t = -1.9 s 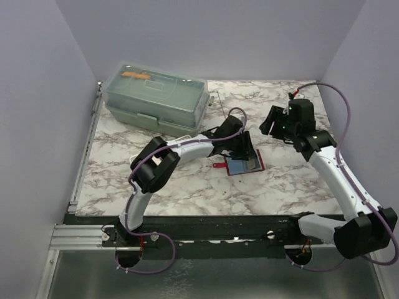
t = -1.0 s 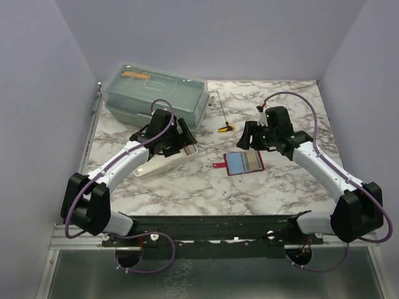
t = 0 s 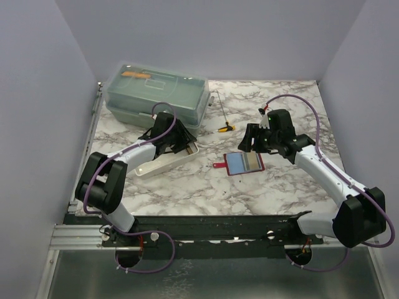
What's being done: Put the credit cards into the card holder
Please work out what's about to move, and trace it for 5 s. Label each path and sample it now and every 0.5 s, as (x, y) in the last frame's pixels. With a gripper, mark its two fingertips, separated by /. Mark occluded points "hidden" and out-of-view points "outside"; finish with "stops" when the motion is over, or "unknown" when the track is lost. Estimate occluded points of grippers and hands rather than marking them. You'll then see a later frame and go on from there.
gold credit card: (190, 148) (191, 147) (190, 146) (188, 147) (188, 148) (187, 148) (193, 141) (208, 145) (226, 159) (236, 165) (237, 161)
robot's left gripper: (189, 145)/(196, 139) (191, 143)/(194, 141) (191, 144)/(191, 144) (187, 147)/(187, 147) (183, 151)/(191, 145) (188, 151)/(188, 151) (186, 134)/(186, 134) (228, 163)/(228, 163) (236, 164)/(236, 164) (236, 165)/(236, 165) (234, 160)/(234, 160)
robot's right gripper: (239, 147)/(251, 147) (239, 147)/(251, 147) (239, 147)/(250, 147) (239, 147)/(250, 148) (236, 150)/(247, 150) (236, 150)/(247, 150) (250, 155)/(262, 157) (255, 161)/(257, 161) (255, 158)/(255, 158) stops

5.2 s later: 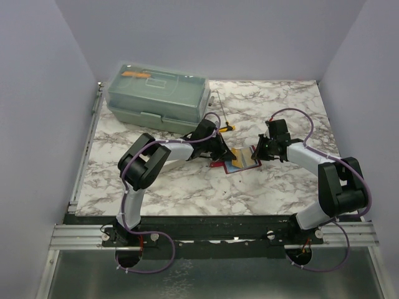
gold credit card: (237, 158) (237, 157) (236, 157) (237, 157) (239, 157) (242, 157) (241, 157) (241, 159) (242, 160) (245, 162) (246, 162)
robot's left gripper: (235, 157)/(235, 157) (236, 157)/(236, 157) (233, 157)/(233, 157) (234, 157)/(234, 157) (235, 157)/(235, 157) (237, 158)/(238, 157) (233, 158)/(240, 155) (231, 158)/(243, 154) (229, 159)/(240, 155) (240, 163)/(251, 160) (235, 160)/(247, 157)
robot's right gripper: (253, 157)/(253, 157) (252, 157)/(252, 157) (252, 157)/(252, 157) (252, 157)/(252, 157) (252, 158)/(252, 158) (252, 158)/(252, 158) (249, 159)/(249, 159) (250, 161)/(250, 161) (251, 164)/(253, 165) (253, 165)/(255, 166) (255, 161)/(260, 162)

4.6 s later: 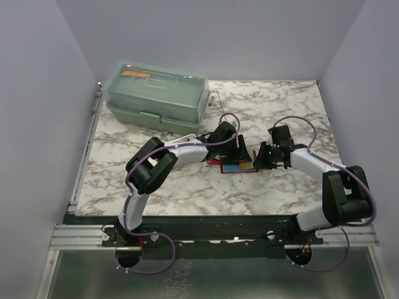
gold credit card: (246, 162) (246, 162) (247, 163) (251, 164) (252, 163) stops
robot's left gripper: (239, 163)/(250, 160) (235, 161)/(247, 157) (240, 161)/(251, 158) (241, 162)/(253, 159) (229, 166)/(234, 164) (222, 164)/(232, 161) (185, 142)/(198, 134) (189, 148)/(200, 140) (195, 144)/(198, 142) (195, 144)/(195, 144) (191, 143)/(191, 143)
robot's right gripper: (253, 166)/(256, 166) (255, 161)/(260, 162) (255, 162)/(260, 164) (254, 163)/(259, 164) (242, 161)/(242, 161) (245, 160)/(245, 160) (243, 153)/(245, 153) stops

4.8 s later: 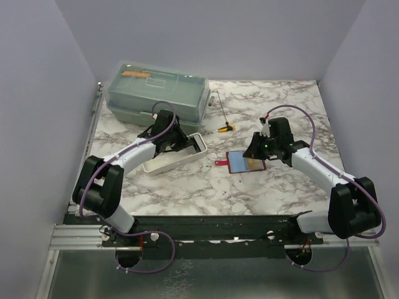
black credit card: (195, 145) (195, 145) (195, 145) (194, 145) (198, 128) (223, 138) (234, 130) (254, 149) (252, 159) (250, 161) (249, 162)
robot's left gripper: (193, 143)/(193, 143) (189, 144)/(189, 144) (186, 149)/(193, 144) (192, 148)/(192, 148) (199, 131)/(199, 131) (222, 139)/(222, 139) (223, 145)/(229, 141) (242, 168)/(244, 167) (232, 165)/(232, 165) (227, 167)/(229, 167) (236, 161)/(239, 161)
robot's right gripper: (244, 155)/(245, 155) (243, 157)/(244, 157) (243, 157)/(244, 157) (243, 157)/(244, 157) (230, 153)/(236, 154) (228, 145)/(227, 146) (236, 139)/(236, 139) (259, 159)/(259, 159) (253, 167)/(253, 167) (252, 168)/(252, 168) (252, 170)/(252, 170)

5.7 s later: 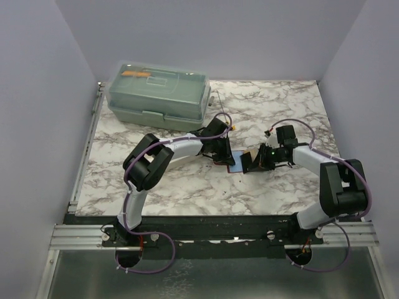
black credit card: (246, 161) (245, 159) (246, 159) (246, 159) (239, 158) stops
robot's left gripper: (232, 163)/(233, 163) (230, 164)/(232, 163) (230, 164)/(231, 163) (226, 164)/(229, 164) (226, 165)/(227, 164) (225, 164)/(226, 164) (226, 164)/(227, 164) (235, 156)/(235, 156) stops
robot's right gripper: (249, 169)/(249, 169) (248, 165)/(248, 165) (245, 166)/(249, 168) (249, 160)/(256, 162) (242, 156)/(246, 158) (241, 154)/(249, 156) (248, 153)/(255, 156) (244, 160)/(249, 165) (245, 159)/(248, 163) stops

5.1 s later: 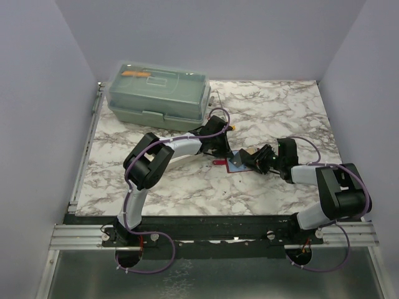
black credit card: (239, 158) (239, 158) (240, 158) (240, 158) (240, 158) (246, 153) (246, 160) (245, 160) stops
robot's left gripper: (232, 156)/(232, 156) (232, 156)/(232, 156) (232, 156)/(232, 156) (232, 156)/(232, 156) (228, 160)/(231, 159) (228, 160)/(231, 159) (228, 160)/(231, 159) (228, 160)/(231, 159) (228, 160)/(232, 159) (225, 165)/(227, 165) (225, 165)/(226, 165)
robot's right gripper: (244, 159)/(246, 163) (243, 159)/(245, 162) (244, 159)/(245, 161) (245, 159)/(245, 159) (246, 158)/(246, 158) (251, 152)/(251, 152) (251, 159)/(251, 159) (249, 159)/(249, 159) (248, 158)/(248, 158) (246, 158)/(247, 158) (243, 156)/(244, 158)

